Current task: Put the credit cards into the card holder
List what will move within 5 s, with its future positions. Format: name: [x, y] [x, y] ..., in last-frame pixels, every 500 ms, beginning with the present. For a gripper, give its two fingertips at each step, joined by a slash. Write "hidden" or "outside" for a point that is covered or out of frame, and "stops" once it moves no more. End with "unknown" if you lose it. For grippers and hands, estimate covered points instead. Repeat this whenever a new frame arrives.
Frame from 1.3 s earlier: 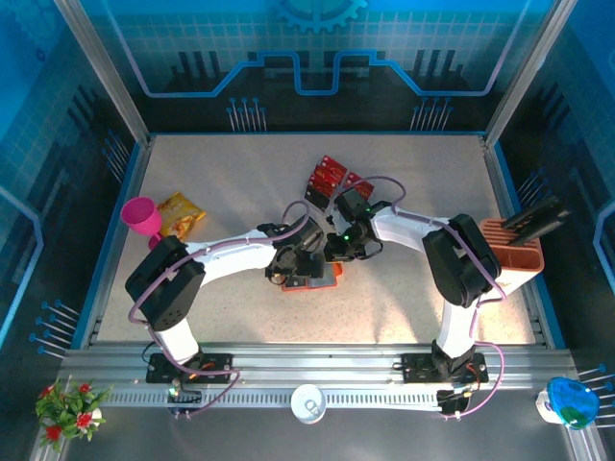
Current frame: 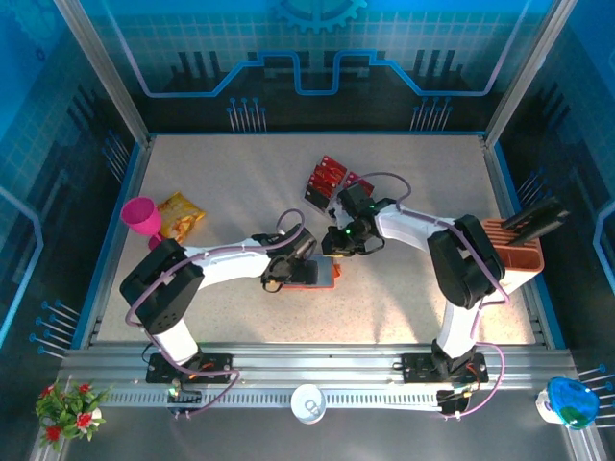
robot's left gripper: [277, 276]/[308, 277] [276, 276]/[307, 276] [276, 276]/[307, 276] [276, 276]/[307, 277] [270, 273]/[301, 272] [271, 261]/[303, 263] [270, 250]/[302, 252] [272, 244]/[304, 247] [277, 243]/[308, 247] [272, 255]/[303, 260] [275, 255]/[306, 259]
robot's right gripper: [325, 254]/[330, 255] [322, 256]/[328, 257] [318, 264]/[328, 266] [315, 264]/[322, 266] [314, 264]/[318, 265] [317, 254]/[325, 256] [325, 269]/[337, 270] [335, 270]/[336, 270] [338, 259]/[342, 260] [323, 273]/[324, 273] [332, 270]/[332, 270]

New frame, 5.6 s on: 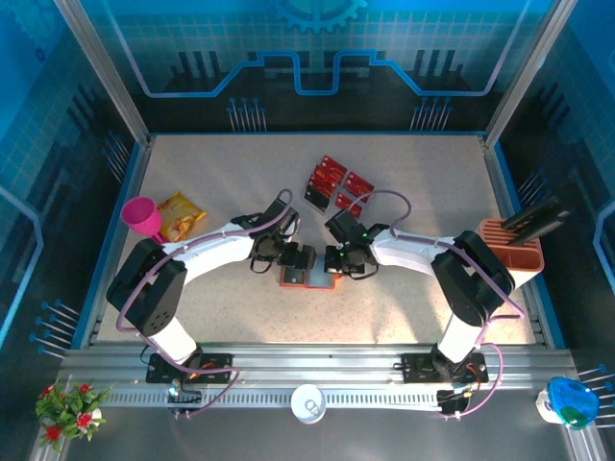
robot's left gripper: [278, 256]/[308, 262] [278, 260]/[308, 267] [277, 264]/[306, 271] [277, 264]/[304, 271] [277, 264]/[303, 271] [277, 264]/[303, 271] [277, 264]/[303, 270] [266, 255]/[296, 258] [251, 237]/[281, 232] [245, 234]/[274, 226] [250, 236]/[279, 228]
robot's right gripper: [332, 269]/[332, 269] [326, 269]/[327, 270] [325, 269]/[327, 269] [320, 265]/[331, 268] [321, 261]/[333, 265] [319, 259]/[330, 263] [319, 262]/[323, 264] [314, 259]/[320, 263] [293, 250]/[305, 255] [280, 262]/[292, 267] [285, 259]/[295, 264]

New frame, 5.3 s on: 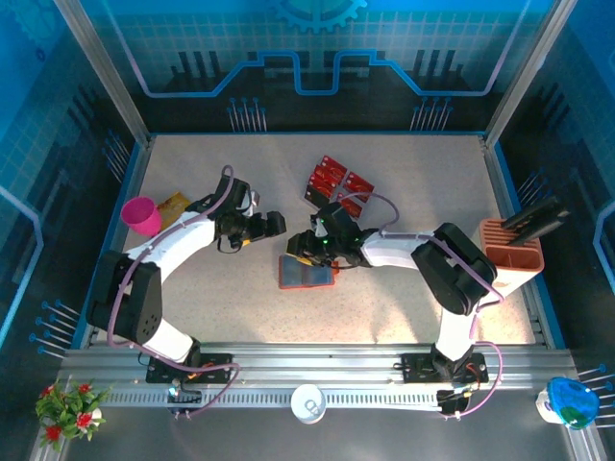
red credit card: [349, 206] [349, 206] [349, 206] [349, 206] [348, 206] [345, 207] [340, 205] [335, 209] [323, 230] [312, 251] [311, 258]
robot's left gripper: [253, 239]/[282, 230] [262, 243]/[291, 236] [260, 242]/[289, 235] [261, 238]/[290, 230] [261, 240]/[290, 232] [261, 240]/[290, 232] [260, 241]/[290, 233] [259, 243]/[289, 236] [260, 265]/[291, 262] [261, 269]/[292, 269] [255, 274]/[287, 275]
robot's right gripper: [288, 252]/[298, 258] [322, 216]/[332, 223] [341, 179]/[353, 180] [344, 198]/[353, 195] [346, 205]/[354, 201] [347, 204]/[348, 204] [339, 204]/[339, 204] [343, 202]/[343, 202] [329, 253]/[330, 253] [315, 256]/[316, 256] [319, 260]/[319, 261]

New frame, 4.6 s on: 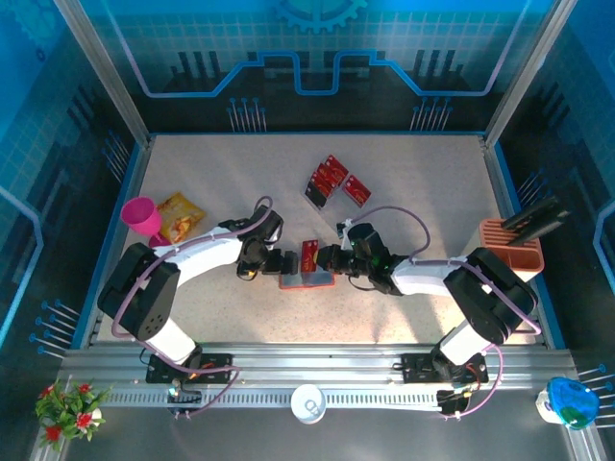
red credit card: [309, 255] [311, 259] [311, 261] [311, 263] [311, 262] [311, 262] [309, 263] [307, 267] [305, 270] [298, 270] [294, 270]
robot's right gripper: [316, 257]/[316, 257] [319, 261]/[319, 261] [317, 262]/[317, 262] [319, 263]/[319, 263] [319, 259]/[319, 259] [317, 263]/[317, 263] [317, 264]/[317, 264] [314, 270]/[314, 270] [313, 272]/[313, 272] [308, 273]/[308, 273] [298, 270]/[306, 272]

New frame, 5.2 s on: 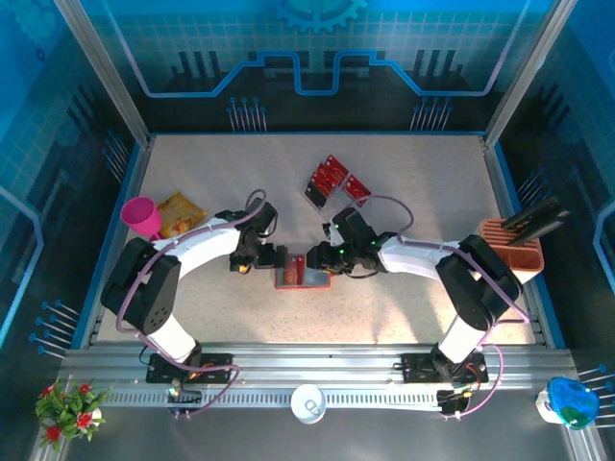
robot's right gripper: [307, 265]/[315, 267] [304, 262]/[305, 262] [301, 270]/[302, 270] [293, 272]/[294, 272] [298, 263]/[299, 263] [302, 270]/[303, 270] [296, 268]/[296, 268] stops

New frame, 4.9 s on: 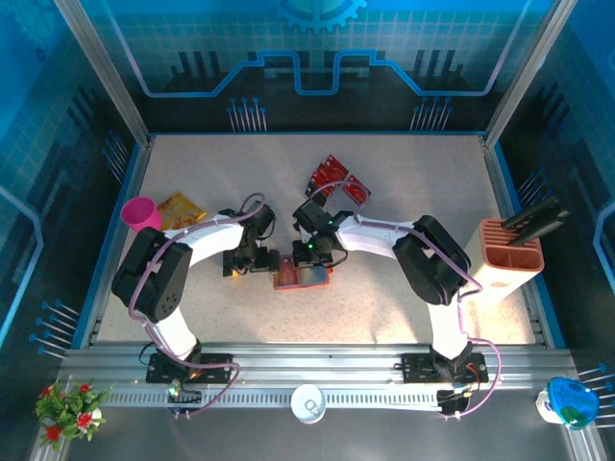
robot's left gripper: [239, 274]/[271, 272] [240, 269]/[273, 265] [262, 260]/[295, 256] [272, 266]/[304, 263] [272, 268]/[304, 266] [269, 273]/[301, 271] [268, 273]/[298, 273] [268, 273]/[297, 273] stops
robot's right gripper: [298, 266]/[299, 266] [309, 256]/[314, 256] [323, 255]/[325, 255] [318, 256]/[319, 256] [315, 262]/[316, 262] [311, 263]/[312, 263] [313, 260]/[316, 260] [312, 261]/[320, 263] [308, 261]/[315, 263] [303, 260]/[308, 262] [299, 257]/[301, 258]

